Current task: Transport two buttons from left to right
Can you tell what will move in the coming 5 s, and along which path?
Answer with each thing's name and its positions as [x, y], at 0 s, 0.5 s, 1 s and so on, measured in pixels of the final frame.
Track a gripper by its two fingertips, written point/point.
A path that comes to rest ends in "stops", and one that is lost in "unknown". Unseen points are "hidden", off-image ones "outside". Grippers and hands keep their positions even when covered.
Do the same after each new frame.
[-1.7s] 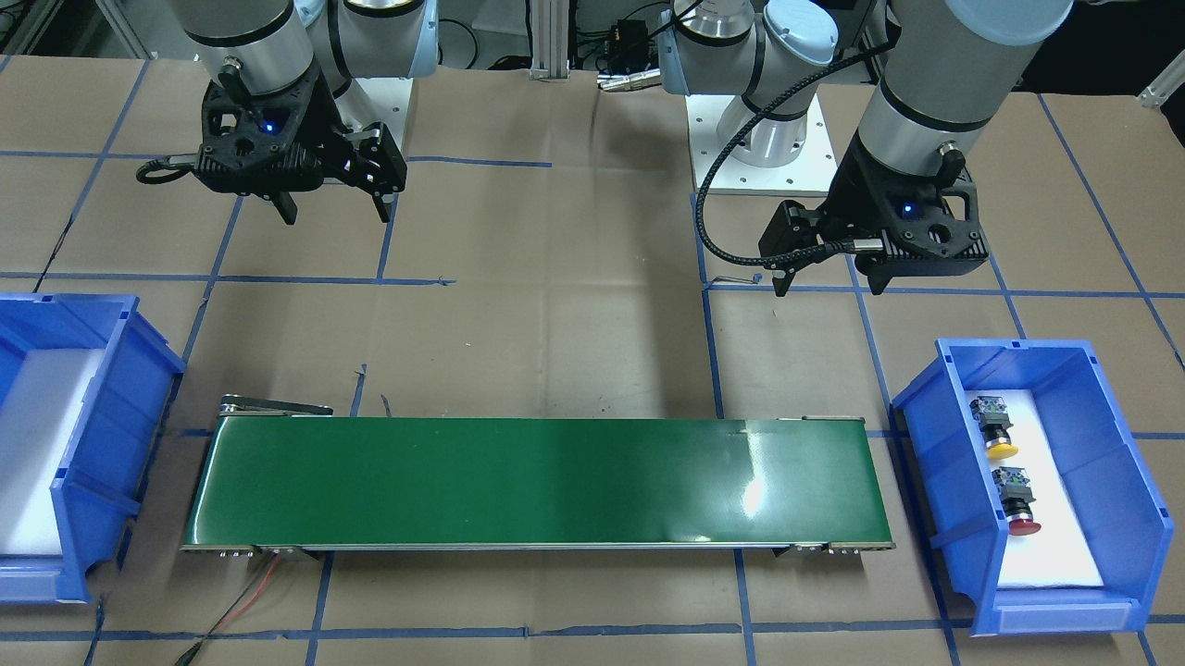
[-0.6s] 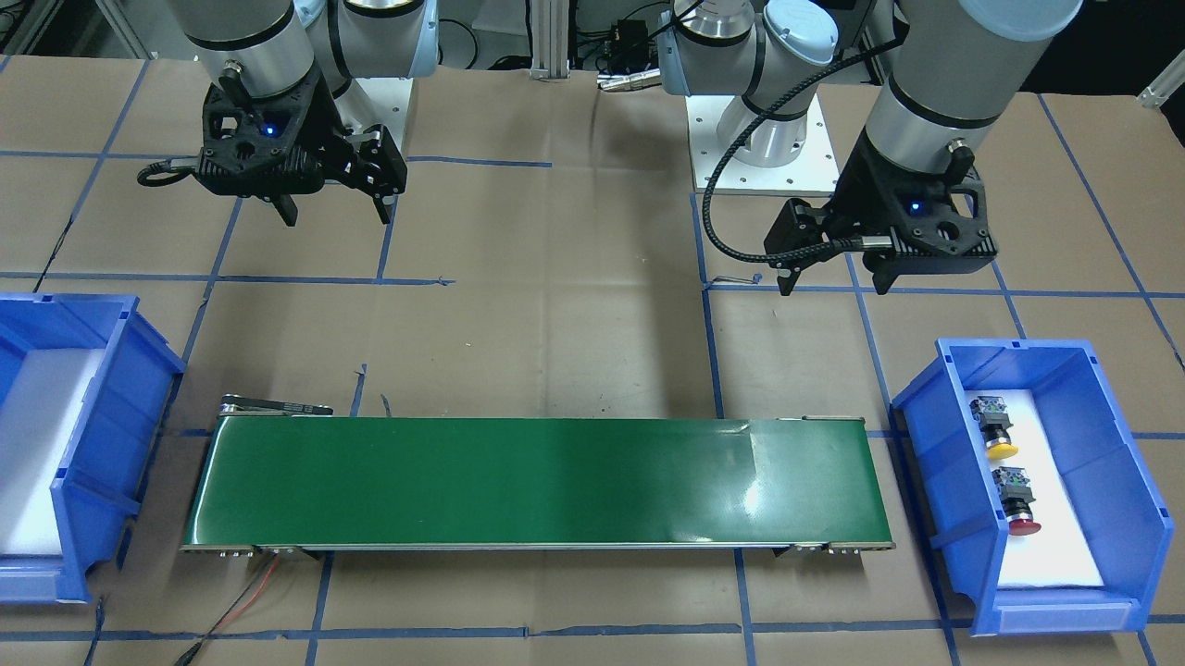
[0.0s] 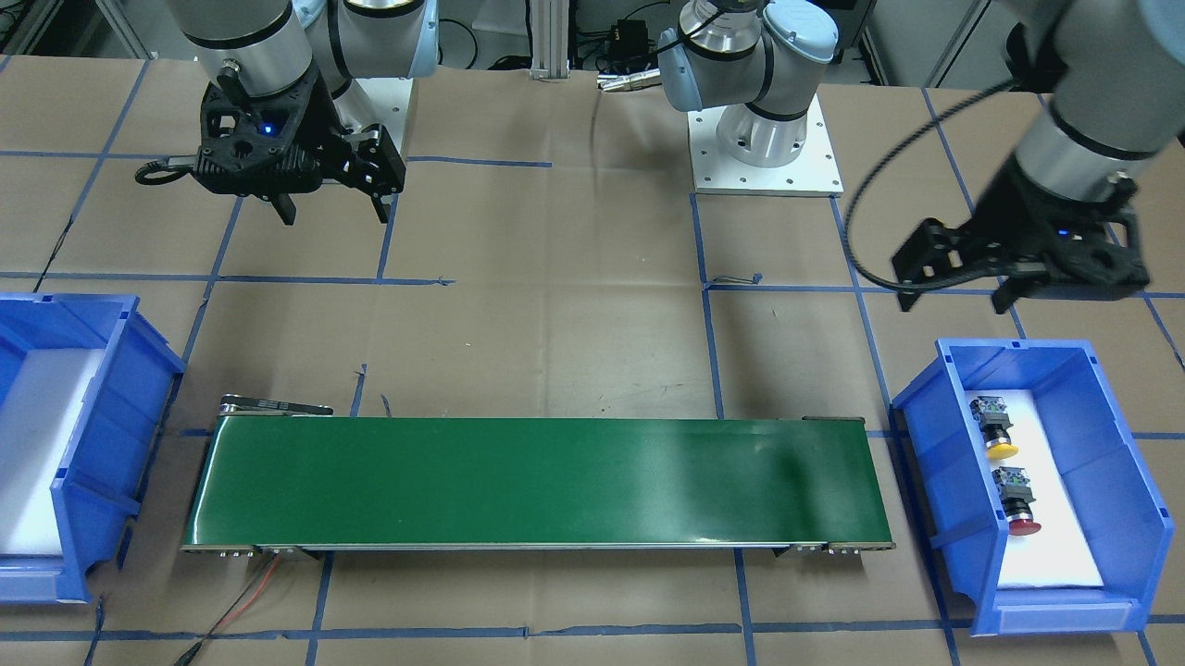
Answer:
yellow push button: [994, 427] [994, 427] [994, 427] [994, 427] [994, 427] [996, 427] [1023, 427] [1050, 427] [1024, 430] [978, 434] [923, 443]
robot's left gripper: [992, 307]/[907, 305] [1103, 307]/[1025, 305] [1115, 356]/[1042, 353] [1080, 400]/[1011, 398] [1039, 421]/[974, 420] [1018, 420]/[958, 419] [1004, 425]/[974, 425] [1046, 427]/[1017, 427] [1088, 397]/[1058, 396] [1031, 412]/[1000, 414] [895, 428]/[865, 432]

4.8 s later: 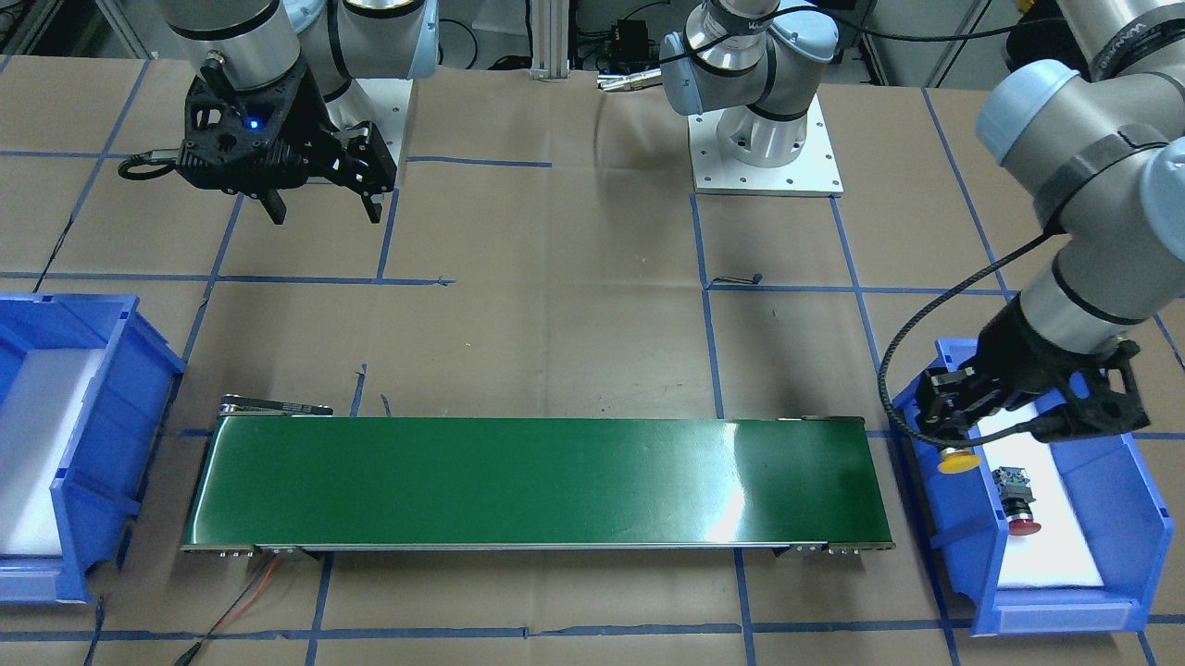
yellow push button: [952, 437] [882, 453] [813, 468] [776, 474] [756, 474] [736, 473] [718, 472] [699, 472] [679, 472] [659, 472] [639, 472]
robot's left gripper: [953, 424]/[922, 427] [830, 444]/[799, 447] [803, 461]/[774, 464] [829, 461]/[766, 469] [882, 448]/[801, 458] [933, 439]/[846, 446] [1036, 440]/[950, 441] [1118, 430]/[1036, 428] [1112, 453]/[1036, 449] [1086, 497]/[1014, 493] [1051, 507]/[984, 504]

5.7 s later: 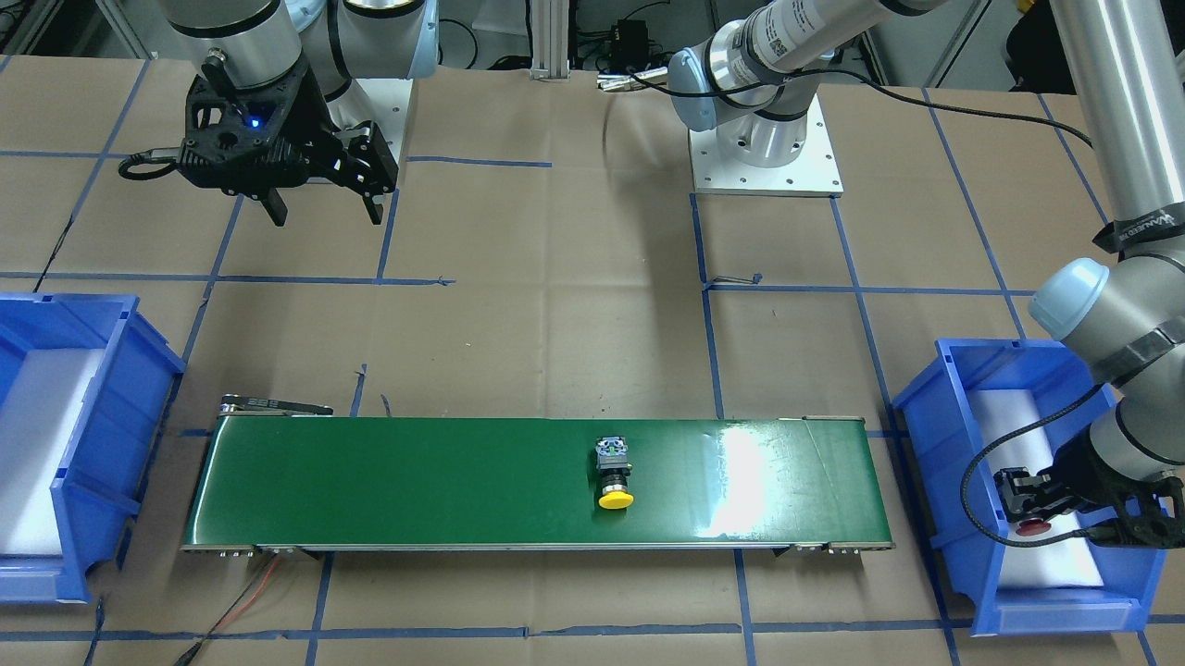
yellow push button: [613, 472] [593, 472] [572, 472] [552, 472] [531, 472] [510, 472] [489, 472] [468, 472] [448, 472] [427, 472] [408, 472]
red push button: [1022, 501] [1063, 476] [1074, 457] [996, 455] [917, 454] [857, 461] [809, 472] [785, 474] [764, 474] [745, 474] [726, 474]
robot's left gripper: [1037, 516]/[1007, 515] [1069, 508]/[1043, 507] [1106, 464]/[1079, 463] [1079, 450]/[1050, 449] [952, 460]/[923, 461] [850, 476]/[824, 479] [819, 484]/[795, 487] [852, 482]/[786, 488] [876, 430]/[795, 427] [863, 342]/[777, 333] [866, 313]/[779, 304]
robot's right gripper: [377, 220]/[289, 221] [375, 221]/[287, 221] [376, 220]/[288, 221] [376, 220]/[288, 221] [376, 221]/[288, 222] [377, 222]/[289, 222] [377, 222]/[289, 222] [377, 221]/[290, 222] [378, 222]/[290, 223] [374, 299]/[285, 299] [367, 385]/[282, 384]

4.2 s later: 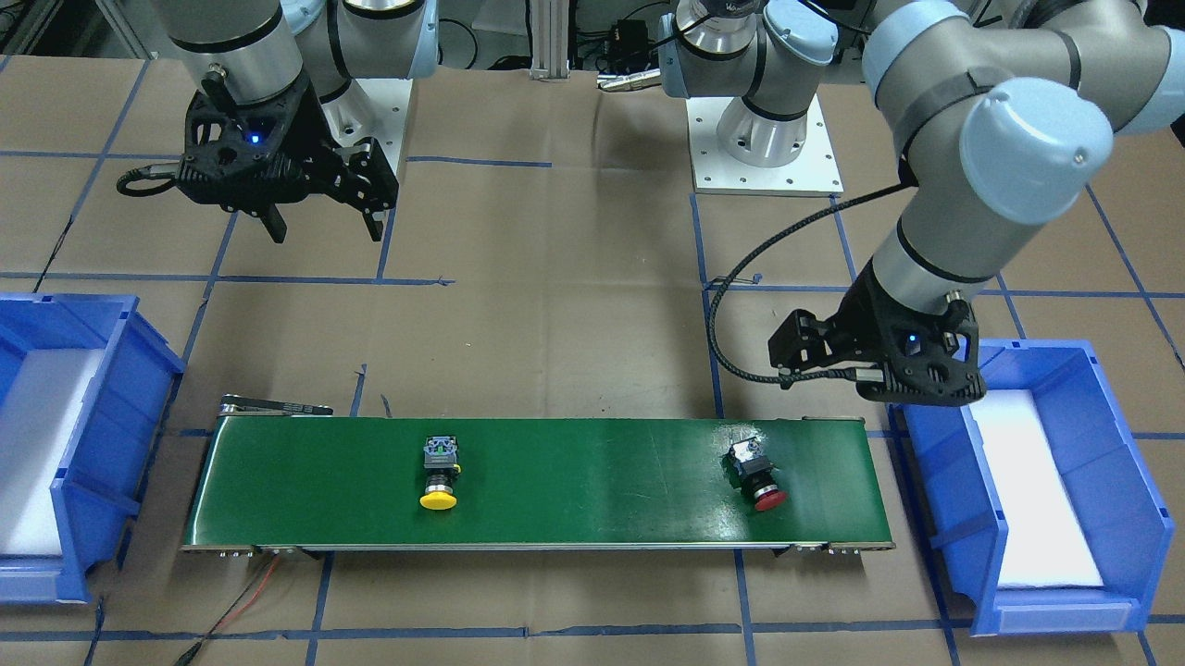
yellow push button: [439, 472] [419, 472] [399, 472] [380, 472] [360, 473] [318, 477] [263, 481] [226, 485] hidden hidden hidden
red push button: [755, 474] [737, 474] [719, 474] [700, 474] [682, 474] [664, 474] [644, 474] [625, 474] [606, 474] [587, 474] [567, 474]
robot's left gripper: [870, 390]/[787, 384] [864, 323]/[777, 314] [874, 310]/[785, 303] [881, 308]/[792, 304] stops
robot's right gripper: [377, 238]/[289, 239] [367, 345]/[280, 345] [367, 415]/[286, 414] [367, 466]/[287, 464] [376, 461]/[299, 459] [382, 459]/[311, 457] [346, 470]/[313, 469] [200, 446]/[161, 441] [18, 380]/outside [9, 356]/outside [38, 368]/[5, 367]

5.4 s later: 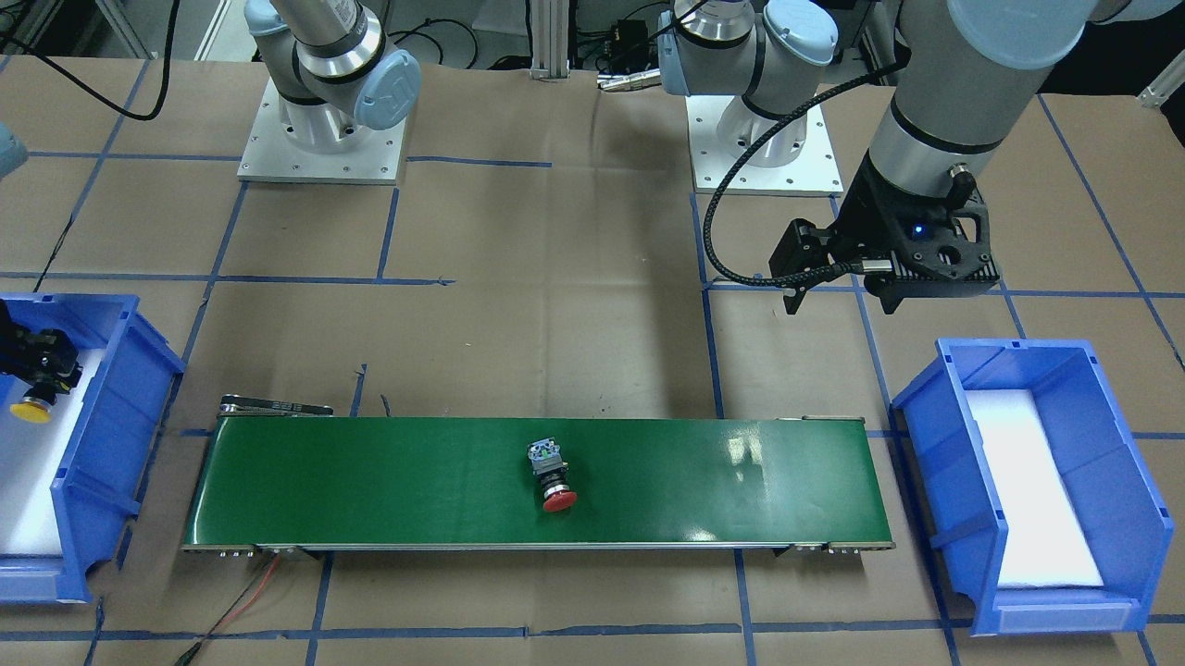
yellow push button: [41, 390] [52, 394] [62, 398] [72, 401] stops
red push button: [552, 474] [531, 474] [510, 474] [489, 474] [468, 474] [447, 474] [426, 474] [404, 474] [383, 474] [361, 475] [341, 475]
robot's right gripper: [72, 380]/[41, 380] [90, 387]/[61, 386] [102, 387]/[40, 387] [53, 393]/outside outside [147, 357]/[51, 349] [274, 343]/[176, 340] [299, 341]/[205, 337] [310, 382]/[219, 378] [327, 419]/[244, 416] [338, 445]/[258, 442]

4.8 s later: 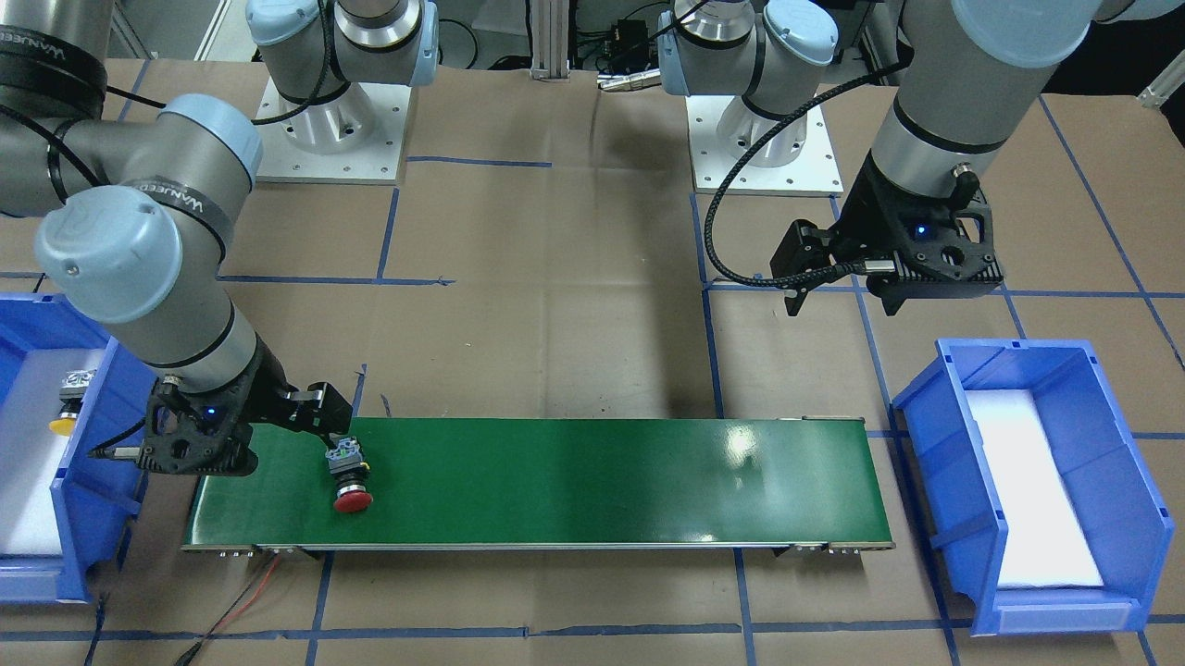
red push button: [348, 475] [330, 475] [305, 475] [258, 473] hidden hidden hidden hidden [38, 472] stops
robot's right gripper: [334, 439]/[253, 437] [344, 451]/[267, 448] [350, 464]/[283, 464] [309, 472]/[270, 472] [171, 454]/[125, 453] outside outside [46, 460]/[8, 457] [66, 463]/[29, 460] [61, 467]/outside outside

